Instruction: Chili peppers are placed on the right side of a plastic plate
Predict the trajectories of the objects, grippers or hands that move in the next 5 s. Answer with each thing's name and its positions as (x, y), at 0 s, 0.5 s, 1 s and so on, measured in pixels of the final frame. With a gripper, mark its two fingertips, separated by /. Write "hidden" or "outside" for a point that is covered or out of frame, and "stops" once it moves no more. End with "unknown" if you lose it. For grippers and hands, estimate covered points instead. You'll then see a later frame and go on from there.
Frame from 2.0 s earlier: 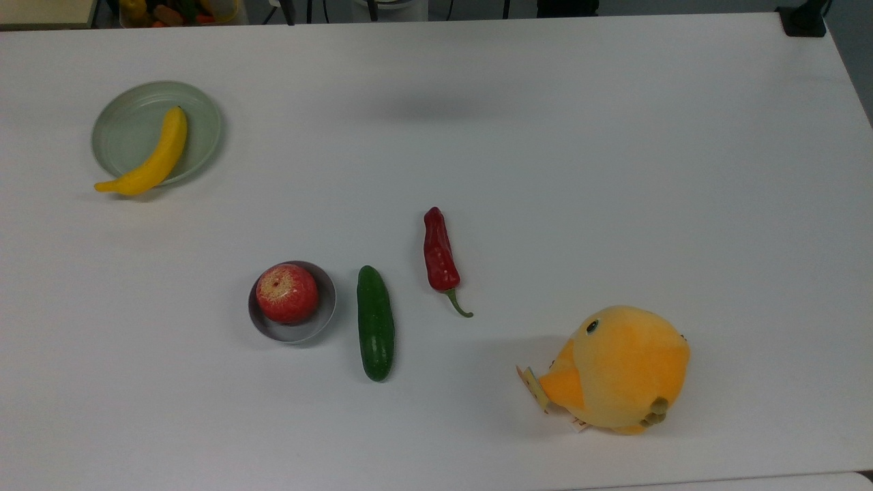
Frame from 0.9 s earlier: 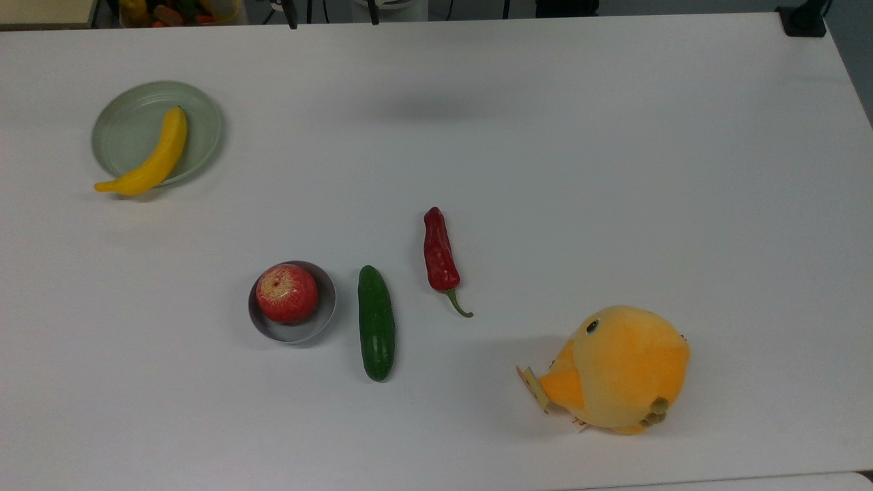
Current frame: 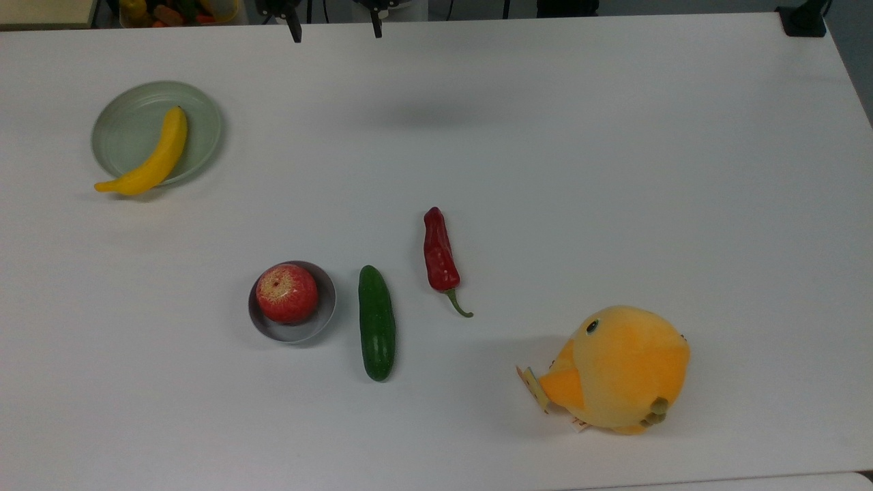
black two-finger gripper: (297, 41)/(378, 35) (312, 73)/(393, 68) (339, 125)/(415, 114) (374, 168)/(445, 153) (394, 206)/(463, 192) (408, 231)/(474, 220) (415, 246)/(479, 235) (414, 255)/(476, 246) (427, 258)/(461, 252) (431, 258)/(457, 254) (419, 259)/(448, 255)

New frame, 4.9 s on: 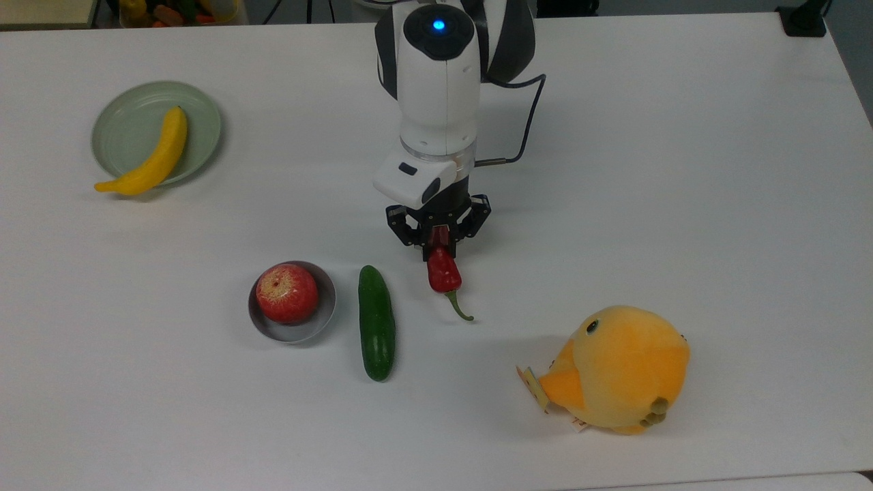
red chili pepper: (443, 261) (385, 249) (318, 223) (244, 189) (156, 157) (82, 130) (62, 131) (64, 136) (71, 140) stops
black two-finger gripper: (426, 261)/(454, 256) (367, 246)/(398, 245) (300, 215)/(333, 217) (224, 182)/(258, 184) (135, 148)/(168, 150) (61, 121)/(92, 122) (41, 124)/(72, 124) (44, 130)/(73, 129) (36, 131)/(85, 124) (15, 122)/(86, 112) (10, 54)/(85, 64)

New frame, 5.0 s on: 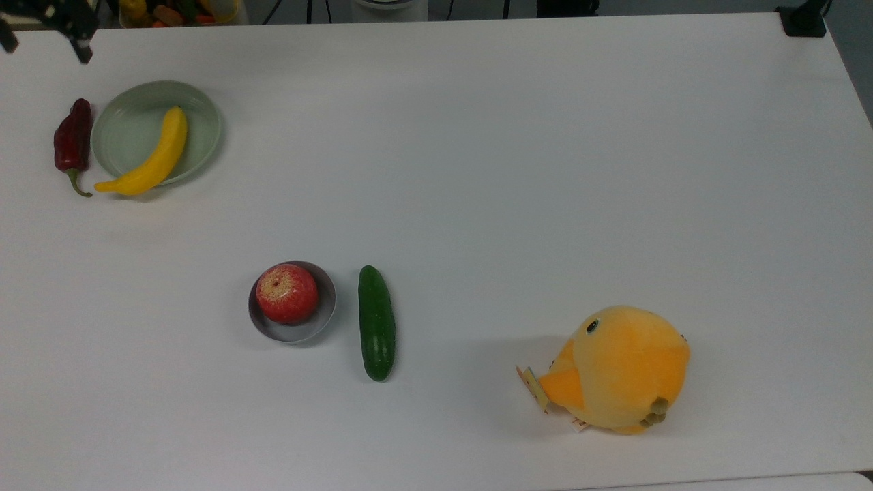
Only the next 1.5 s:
black two-finger gripper: (10, 50)/(85, 61) outside (267, 19)/(353, 18) (279, 42)/(361, 32)

